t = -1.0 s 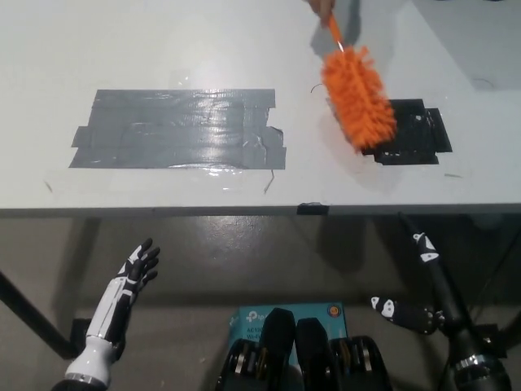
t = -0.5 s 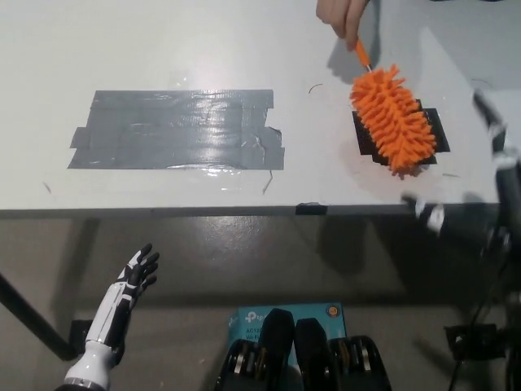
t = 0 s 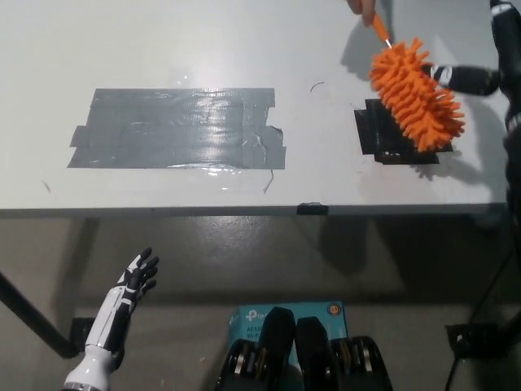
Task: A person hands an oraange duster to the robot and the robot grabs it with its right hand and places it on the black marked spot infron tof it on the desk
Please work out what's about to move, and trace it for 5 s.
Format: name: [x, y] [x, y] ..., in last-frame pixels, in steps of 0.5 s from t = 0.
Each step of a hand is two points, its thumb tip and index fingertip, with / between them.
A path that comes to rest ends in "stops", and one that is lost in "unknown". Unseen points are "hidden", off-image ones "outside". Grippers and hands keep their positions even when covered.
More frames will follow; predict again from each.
orange duster: [413, 89] [411, 90] [404, 95] [414, 106] [421, 94] [428, 54] [449, 10] [416, 90] [398, 112] [406, 125] [406, 125]
left robot hand: [140, 256]/[150, 249] [138, 253]/[149, 247] [135, 245]/[146, 238] [132, 243]/[143, 236] [131, 242]/[142, 235] [130, 241]/[140, 235] [126, 240]/[136, 234] [125, 239]/[135, 232] [125, 237]/[135, 231] [125, 235]/[136, 227] [129, 227]/[140, 221]
right robot hand: [422, 69]/[484, 0] [401, 80]/[432, 22] [375, 120]/[401, 72] [397, 126]/[406, 89] [409, 115]/[414, 81] [414, 77]/[425, 45] [427, 24]/[446, 0] [405, 114]/[417, 76] [388, 128]/[404, 80] [382, 68]/[412, 4] [407, 44]/[462, 3]
human hand: [374, 13]/[367, 25] [375, 17]/[369, 30] [372, 16]/[366, 31] [381, 30]/[375, 45] [385, 33]/[380, 48] outside outside outside outside outside outside

